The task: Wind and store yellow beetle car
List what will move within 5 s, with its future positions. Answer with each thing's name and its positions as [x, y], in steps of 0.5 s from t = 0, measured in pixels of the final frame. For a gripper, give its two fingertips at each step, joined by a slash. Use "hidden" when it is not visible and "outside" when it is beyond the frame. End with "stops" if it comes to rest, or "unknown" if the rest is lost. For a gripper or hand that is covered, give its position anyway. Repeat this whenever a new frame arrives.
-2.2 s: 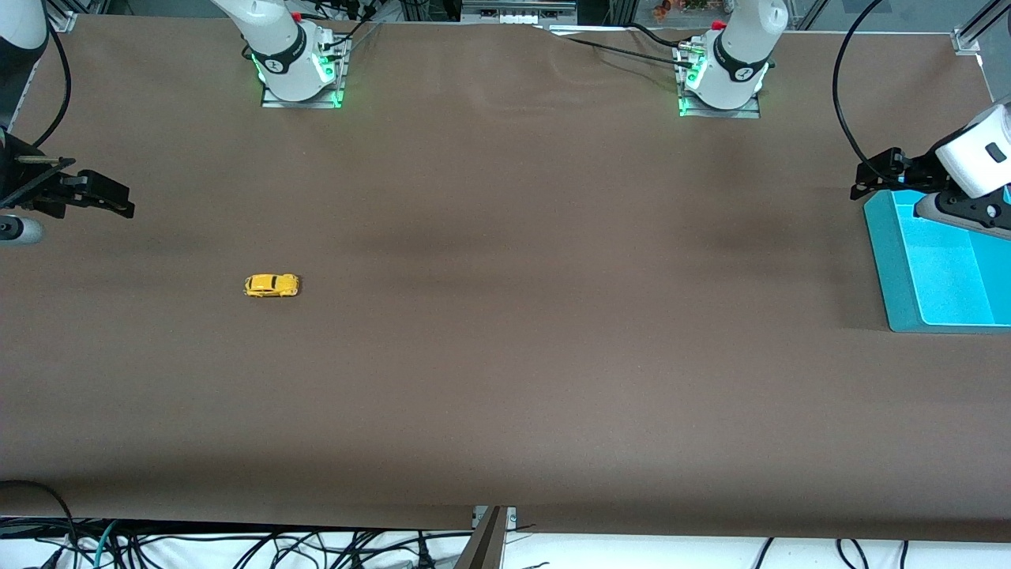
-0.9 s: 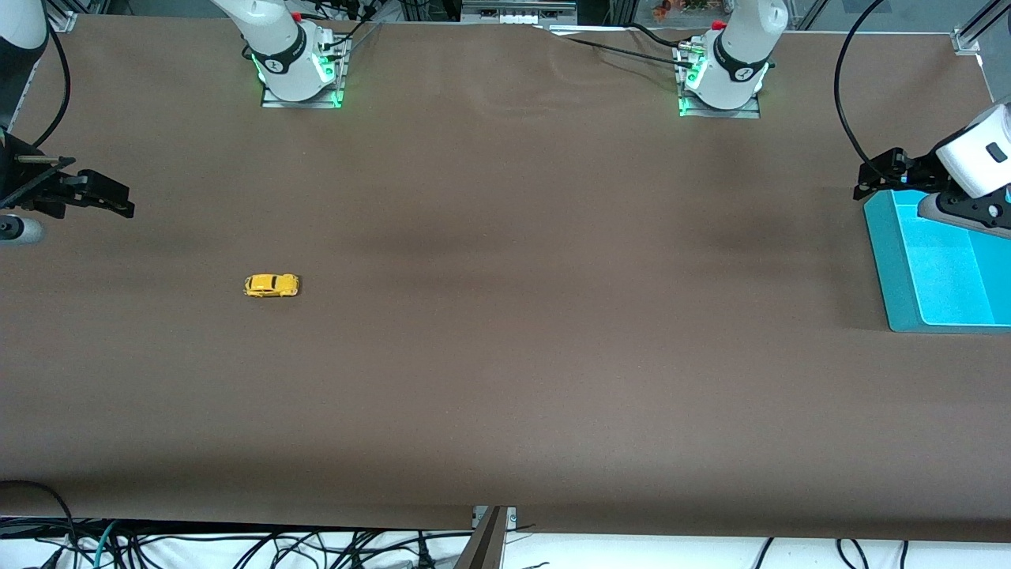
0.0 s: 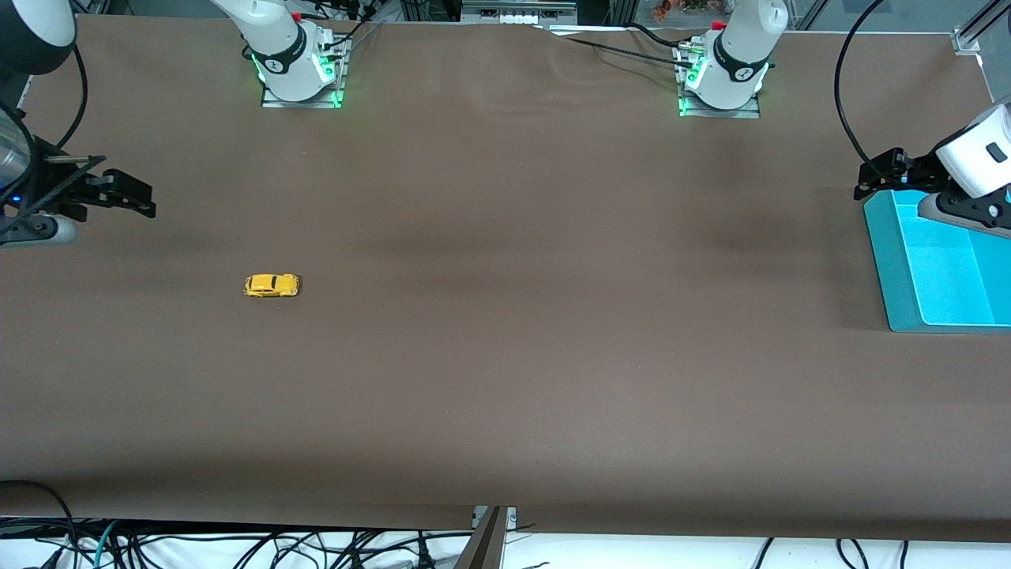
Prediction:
yellow beetle toy car: [272, 286] [272, 286] [272, 286] [272, 286] [272, 286] [272, 286] [272, 286] [272, 286] [273, 289] [227, 289] [216, 289]
robot's right gripper: [88, 216]/[150, 212] [147, 225]/[207, 214] [198, 251]/[245, 222] [220, 300]/[244, 256] [251, 313]/[261, 270] [254, 311]/[259, 271] [254, 307]/[258, 268] [257, 301]/[260, 274] [259, 296]/[261, 280] [224, 296]/[226, 280] [172, 299]/[175, 282]

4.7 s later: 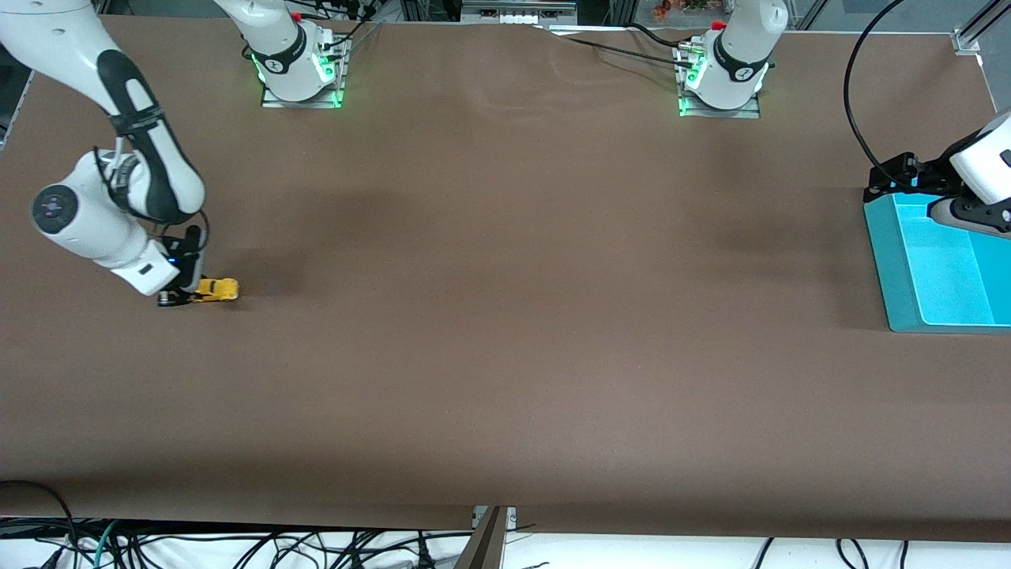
yellow beetle toy car: [212, 289] [218, 289] [305, 285] [505, 271] [715, 252] [820, 242] [842, 239] stops
robot's left gripper: [868, 196]/[926, 210] [867, 196]/[925, 209] [867, 196]/[924, 209] [866, 196]/[924, 209] [866, 194]/[923, 207] [863, 187]/[920, 201] [875, 175]/[931, 194] [872, 204]/[907, 240] [850, 217]/[875, 254] [832, 212]/[853, 247] [832, 215]/[850, 249]
robot's right gripper: [197, 297]/[200, 280] [175, 300]/[178, 281] [175, 320]/[180, 281] [178, 325]/[183, 285] [174, 336]/[188, 293] [195, 332]/[220, 292] [208, 314]/[245, 284] [197, 284]/[246, 270] [134, 248]/[192, 237] [64, 215]/[133, 209] [72, 207]/[135, 204]

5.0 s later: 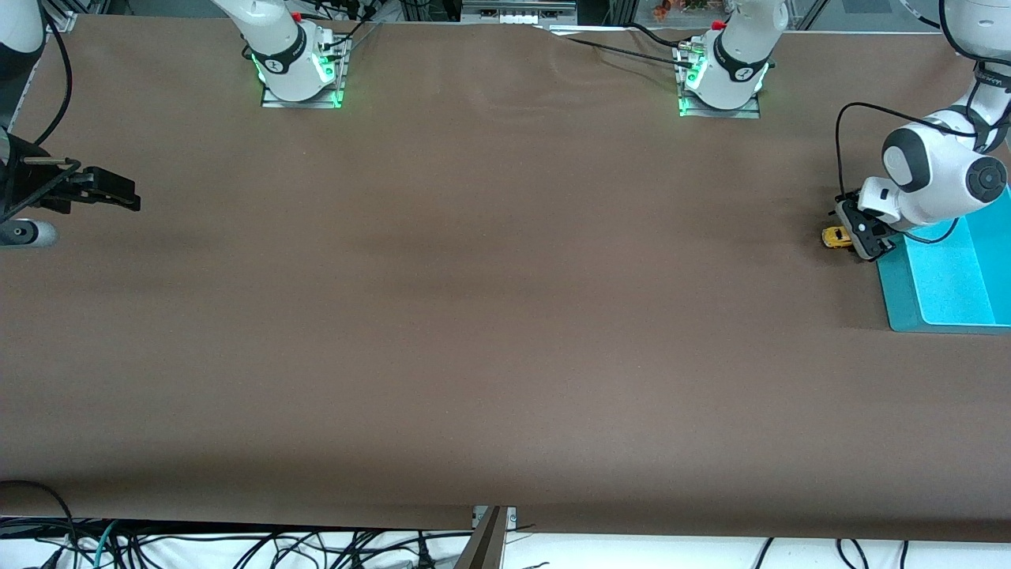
yellow beetle toy car: [847, 237] [840, 234] [833, 235] [883, 220] [932, 204] [931, 209] [926, 215] stops
robot's left gripper: [833, 215]/[851, 249] [831, 224]/[842, 246] [826, 229]/[833, 249] [879, 200]/[884, 223] [935, 191]/[941, 213] [932, 200]/[939, 221] [922, 207]/[927, 227] [924, 204]/[933, 231] [928, 200]/[939, 236] [955, 201]/[967, 241] [946, 208]/[962, 254]

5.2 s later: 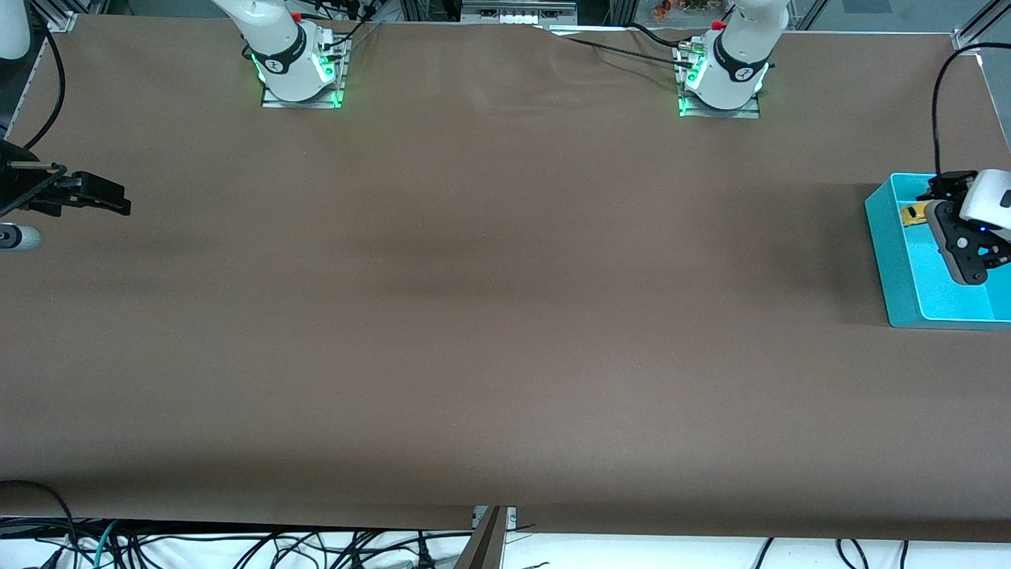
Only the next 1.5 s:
robot's left gripper: [925, 200]/[945, 247] [851, 188]/[896, 228] [816, 192]/[878, 213] [815, 192]/[878, 198]

